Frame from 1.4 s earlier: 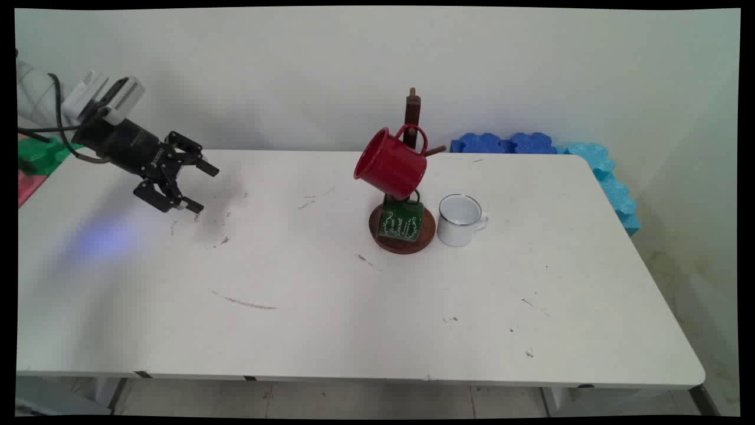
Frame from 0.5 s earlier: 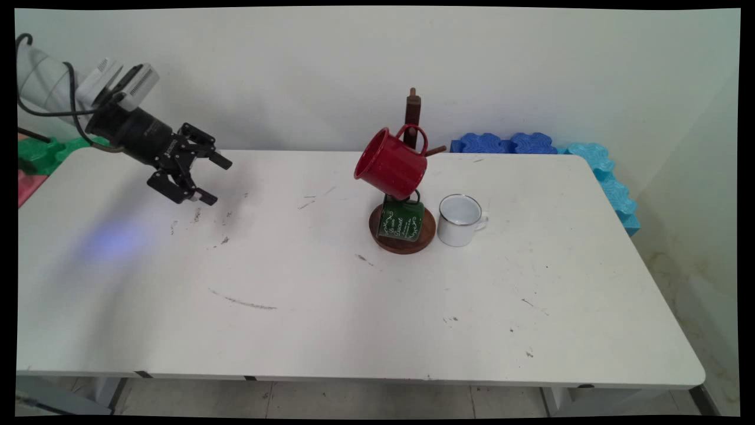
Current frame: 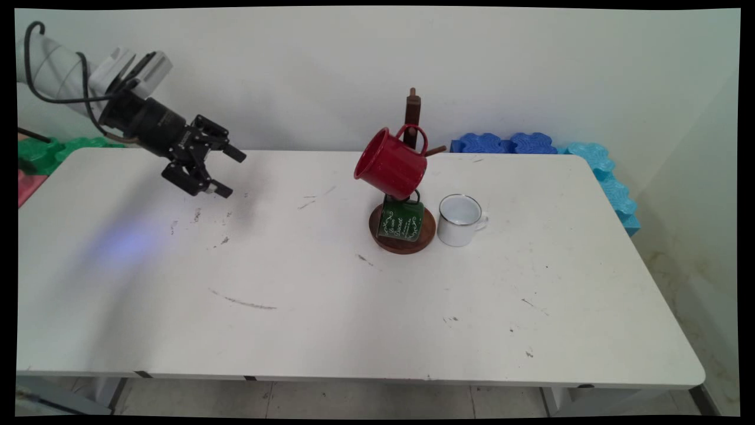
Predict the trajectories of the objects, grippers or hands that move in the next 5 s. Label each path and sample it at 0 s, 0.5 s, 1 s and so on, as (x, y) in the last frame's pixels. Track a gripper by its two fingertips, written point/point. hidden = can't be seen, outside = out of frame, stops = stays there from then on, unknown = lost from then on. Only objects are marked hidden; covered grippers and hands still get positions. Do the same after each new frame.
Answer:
black robot gripper: (230, 194)/(244, 158) (253, 182)/(264, 148) (276, 171)/(284, 137) (299, 160)/(305, 127) (326, 156)/(328, 126) (348, 165)/(345, 136) (365, 181)/(360, 151) (382, 192)/(377, 162) (395, 196)/(388, 166) (402, 196)/(395, 166) (410, 192)/(401, 169)

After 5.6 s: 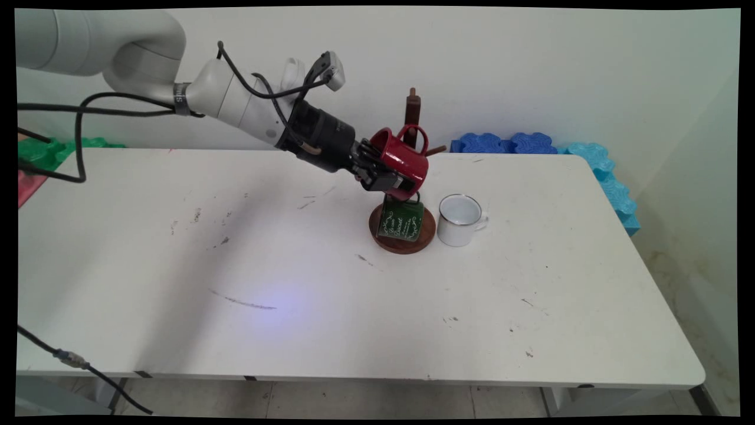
red mug: (394, 163) (394, 163) (398, 159) (398, 159) (387, 166) (376, 172) (346, 172) (323, 170) (307, 166) (297, 169) (290, 179)
black robot gripper: (414, 187)/(406, 175) (414, 186)/(406, 174) (416, 183)/(408, 171) (414, 184)/(407, 172) (401, 192)/(395, 180) (387, 201)/(381, 188) (355, 202)/(351, 188) (330, 202)/(328, 188) (313, 199)/(314, 185) (302, 203)/(304, 189) (295, 211)/(297, 197)

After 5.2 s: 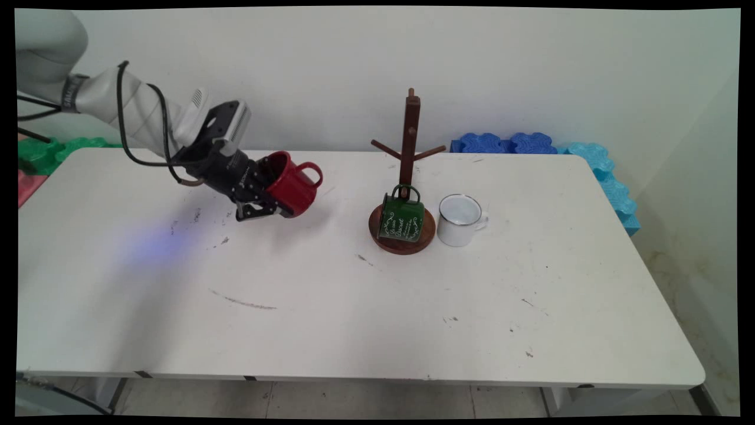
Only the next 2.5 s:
red mug: (288, 183) (282, 192) (283, 197) (285, 201) stops
black robot gripper: (293, 215)/(295, 201) (287, 221)/(289, 207) (286, 226)/(290, 212) (288, 229)/(292, 215) (289, 235)/(294, 213) (289, 242)/(297, 209)

